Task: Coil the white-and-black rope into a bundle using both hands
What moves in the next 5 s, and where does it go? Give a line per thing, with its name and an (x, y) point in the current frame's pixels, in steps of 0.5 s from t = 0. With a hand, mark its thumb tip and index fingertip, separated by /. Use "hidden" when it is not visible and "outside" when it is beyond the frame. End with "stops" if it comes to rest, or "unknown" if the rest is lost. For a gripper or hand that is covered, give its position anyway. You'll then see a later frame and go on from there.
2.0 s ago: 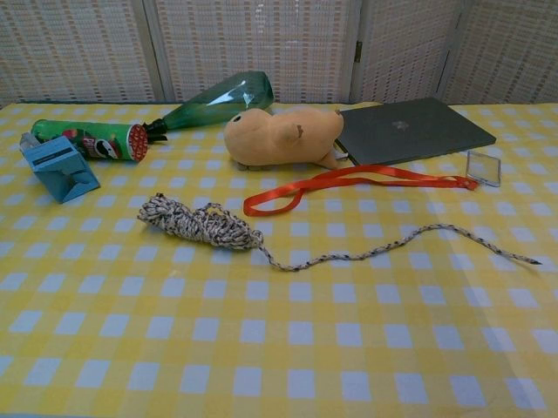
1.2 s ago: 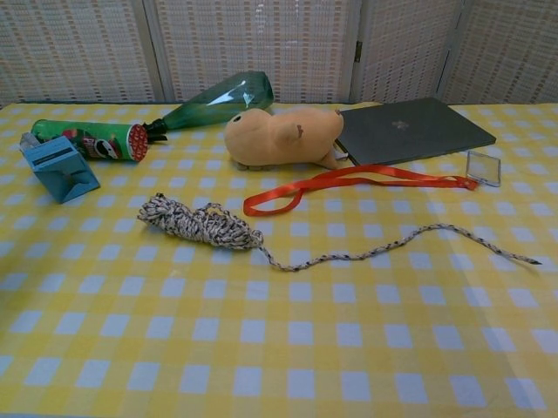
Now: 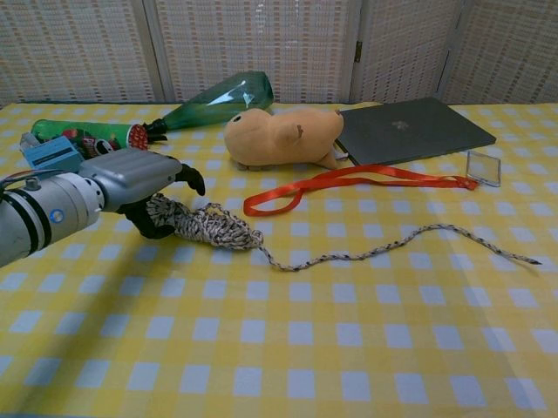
white-and-black rope: (237, 233) (237, 233) (238, 231) (237, 213) (190, 192) (175, 198) (176, 201) (177, 203) (175, 201) stops
left robot hand: (173, 229)/(201, 192) (175, 233)/(195, 207) (179, 235)/(191, 212) (177, 220)/(187, 194) (128, 204)/(134, 175) (112, 212)/(119, 182) (113, 216)/(120, 185) (114, 218)/(121, 187) (112, 217)/(119, 186) stops
right robot hand: outside outside outside outside outside (510, 198)/(473, 162) (425, 217)/(411, 205) (408, 228)/(396, 216) (401, 231)/(391, 223) (398, 234)/(391, 226) (396, 234)/(391, 228)

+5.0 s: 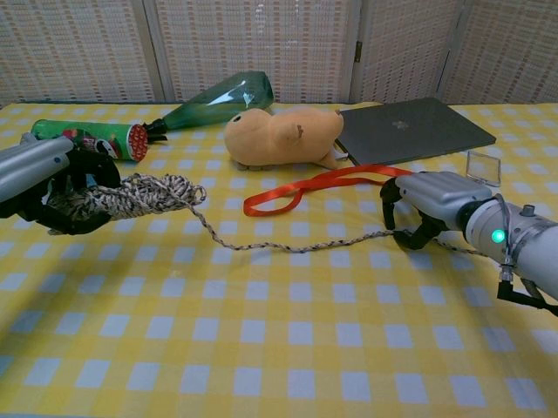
white-and-black rope: (171, 201) (167, 194) (165, 162) (171, 123) (188, 97) (222, 115) (218, 137) (197, 112) (173, 73) (139, 46) (142, 38)
left robot hand: (109, 217)/(115, 186) (105, 210)/(111, 179) (112, 176)/(116, 144) (133, 135)/(132, 93) (153, 116)/(153, 63) (184, 145)/(194, 98) (191, 163)/(198, 127) (182, 140)/(175, 108) (159, 93)/(141, 71) (125, 36)/(107, 14) (130, 28)/(112, 3)
right robot hand: (396, 234)/(391, 228) (395, 232)/(391, 226) (371, 198)/(366, 192) (338, 151)/(333, 146) (303, 92)/(298, 86) (240, 6)/(234, 0) (209, 0)/(203, 0) (239, 14)/(234, 13) (303, 86)/(298, 78) (327, 104)/(323, 97) (321, 86)/(318, 79)

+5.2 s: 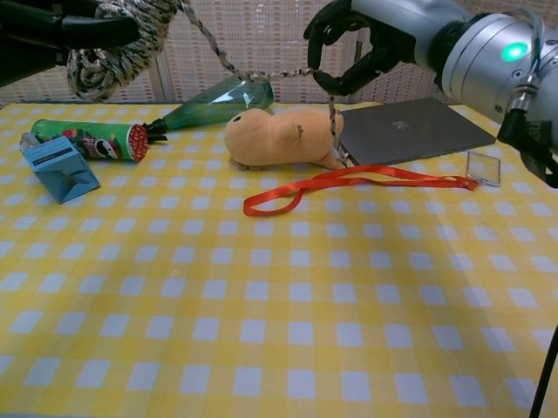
white-and-black rope: (146, 37) (185, 60) (216, 82) (204, 106) (208, 110) (215, 118) (197, 114) (178, 90) (153, 61) (128, 52) (103, 48)
left robot hand: (137, 30)/(118, 3) (167, 75)/(162, 22) (180, 111)/(188, 62) (171, 129)/(178, 90) (180, 135)/(186, 95) (189, 144)/(196, 103) (177, 137)/(177, 100) (164, 115)/(158, 77) (140, 86)/(132, 50) (116, 75)/(108, 39) (92, 69)/(85, 31)
right robot hand: (316, 75)/(313, 68) (280, 40)/(277, 33) (256, 11)/(250, 5) (236, 5)/(231, 0) (220, 4)/(215, 0) (197, 3)/(192, 0) (216, 7)/(211, 1) (241, 39)/(232, 30) (273, 75)/(254, 7) (389, 65)/(376, 0) (525, 44)/(523, 0)

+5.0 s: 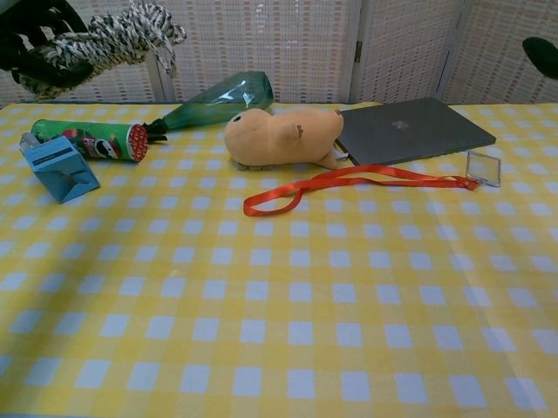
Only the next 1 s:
white-and-black rope: (103, 48) (95, 68) (86, 76)
left robot hand: (92, 69)/(85, 31) (82, 87)/(78, 50) (71, 96)/(67, 58)

